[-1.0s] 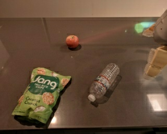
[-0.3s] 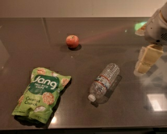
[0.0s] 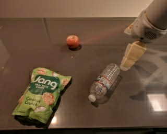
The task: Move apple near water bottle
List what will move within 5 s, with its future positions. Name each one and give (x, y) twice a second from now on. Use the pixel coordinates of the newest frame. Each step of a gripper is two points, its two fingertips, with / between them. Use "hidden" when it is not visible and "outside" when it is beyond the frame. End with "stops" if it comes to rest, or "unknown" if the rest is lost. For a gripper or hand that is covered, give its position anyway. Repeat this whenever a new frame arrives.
red apple: (73, 42) (73, 42) (73, 42) (73, 42) (73, 42) (73, 42) (73, 42) (73, 42) (73, 42) (73, 40) (78, 41)
robot gripper: (123, 69)/(125, 32) (107, 61)/(113, 31) (95, 56)/(103, 31) (86, 53)/(96, 31) (81, 52)/(91, 31) (75, 50)/(85, 31) (71, 49)/(80, 32) (69, 50)/(79, 32) (69, 49)/(77, 33) (70, 47)/(75, 35) (76, 48)/(80, 37)

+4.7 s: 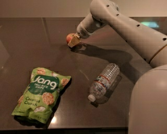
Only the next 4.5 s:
red apple: (73, 40) (81, 42) (89, 44) (97, 47) (104, 53) (104, 55) (105, 56) (104, 58) (105, 60) (106, 60)
clear plastic water bottle: (104, 82) (104, 82) (104, 82) (104, 82) (104, 82) (104, 82) (104, 82) (105, 82) (111, 86) (117, 90)
robot gripper: (70, 46)/(75, 36) (79, 49)/(83, 38) (87, 51)/(91, 40) (96, 55)/(98, 43) (102, 61)/(104, 48) (102, 64)/(105, 51) (102, 65)/(105, 52) (101, 66)/(107, 50) (100, 67)/(111, 46) (100, 66)/(112, 43)

